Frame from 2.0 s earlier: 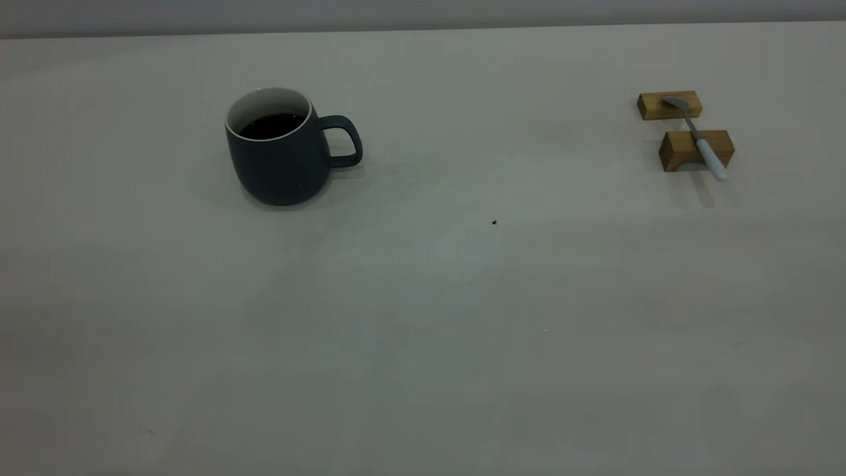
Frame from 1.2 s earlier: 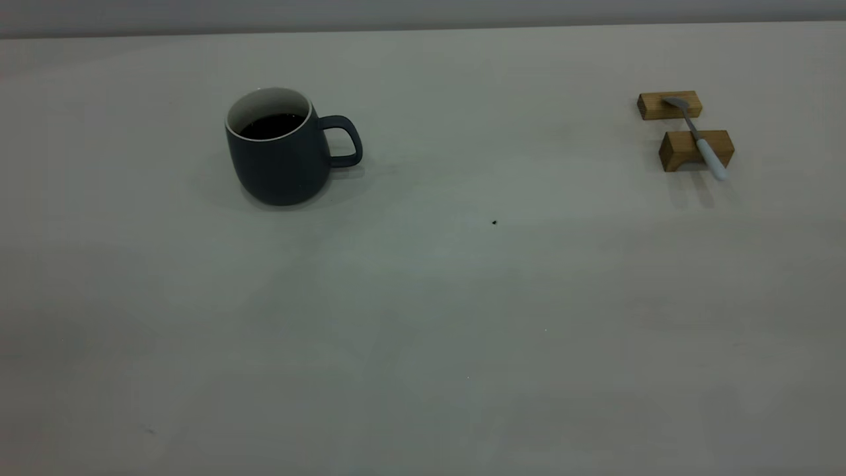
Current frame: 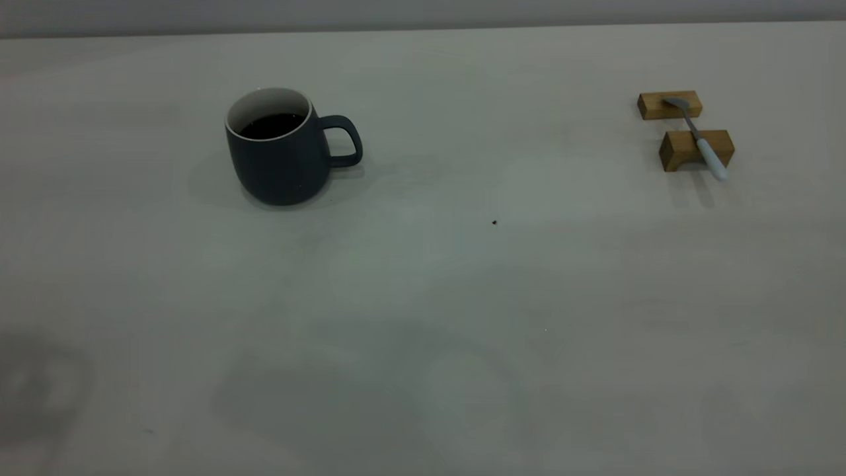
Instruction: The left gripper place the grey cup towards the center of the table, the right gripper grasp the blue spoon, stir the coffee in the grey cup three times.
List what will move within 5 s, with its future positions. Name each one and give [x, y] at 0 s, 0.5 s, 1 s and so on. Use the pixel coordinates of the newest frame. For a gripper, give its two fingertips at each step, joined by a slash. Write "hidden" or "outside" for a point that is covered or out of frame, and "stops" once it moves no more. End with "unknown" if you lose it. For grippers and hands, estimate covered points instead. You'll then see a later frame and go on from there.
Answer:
dark grey cup: [288, 145] [288, 145] [288, 145] [291, 145] [339, 145] [403, 138] [450, 131] [470, 136] stops
robot's left gripper: outside outside/[3, 37] [93, 75]/[113, 114] [208, 105]/[212, 145] [267, 114]/[268, 154] [339, 112]/[339, 154] [404, 109]/[406, 152] [417, 113]/[418, 157] [413, 118]/[415, 161] [202, 20]/[224, 50] outside

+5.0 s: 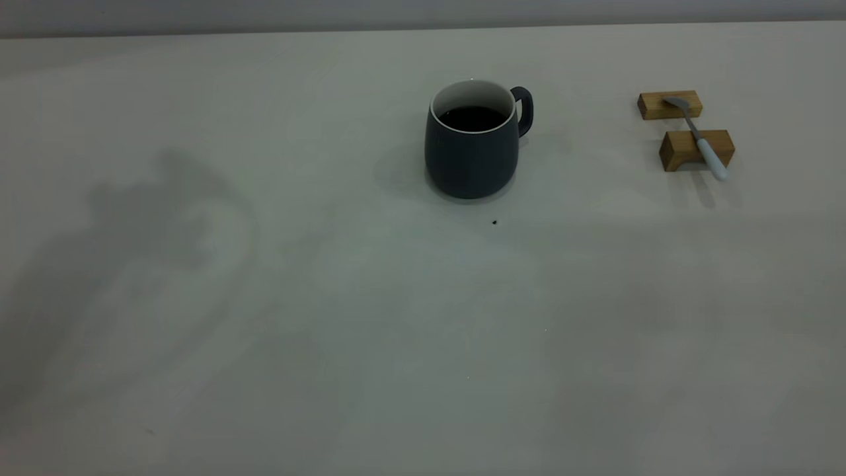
robot's right gripper: outside outside outside outside outside outside outside outside outside [775, 74]/[838, 67] [697, 148]/[749, 143]

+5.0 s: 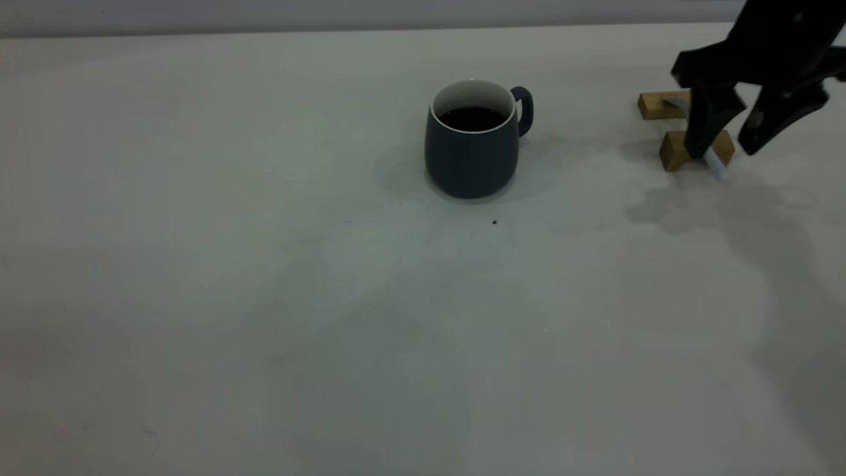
blue-handled spoon: [698, 138] [698, 138] [698, 138] [701, 132] [711, 113] [718, 48] hidden hidden hidden [476, 4] [475, 30]
robot's right gripper: [694, 150]/[745, 145] [689, 173]/[738, 167] [687, 175]/[735, 171] [686, 183]/[728, 180] [704, 184]/[714, 184] [699, 70]/[710, 70] outside/[504, 4] outside outside outside outside

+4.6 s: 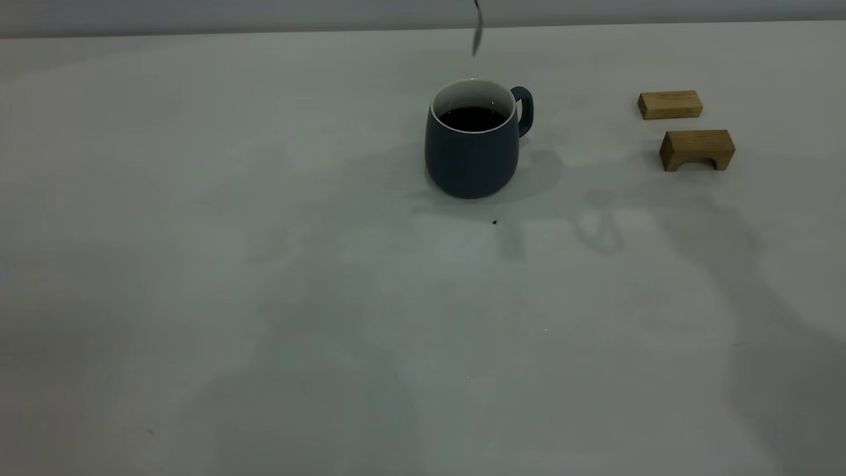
blue-handled spoon: [476, 4] [475, 34] [473, 63] [477, 89] [459, 70] [480, 71] [459, 65] [484, 75] stops
robot's right gripper: outside outside outside [446, 52]/[446, 60] [430, 23]/[427, 31] [453, 40]/[452, 49] [426, 16]/[424, 25] [457, 51]/[457, 62] [420, 18]/[419, 28] [451, 34]/[452, 45] [452, 32]/[455, 44]

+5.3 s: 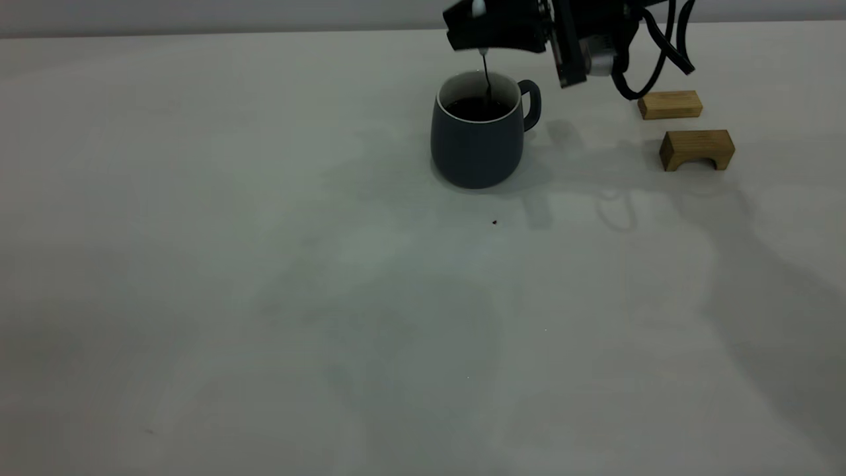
blue-handled spoon: [484, 61] [482, 79] [480, 97] [479, 116] stops
robot's right gripper: [452, 24]/[455, 36] outside [466, 23]/[465, 33] [469, 36]/[466, 64] outside/[481, 27] outside outside outside outside outside outside

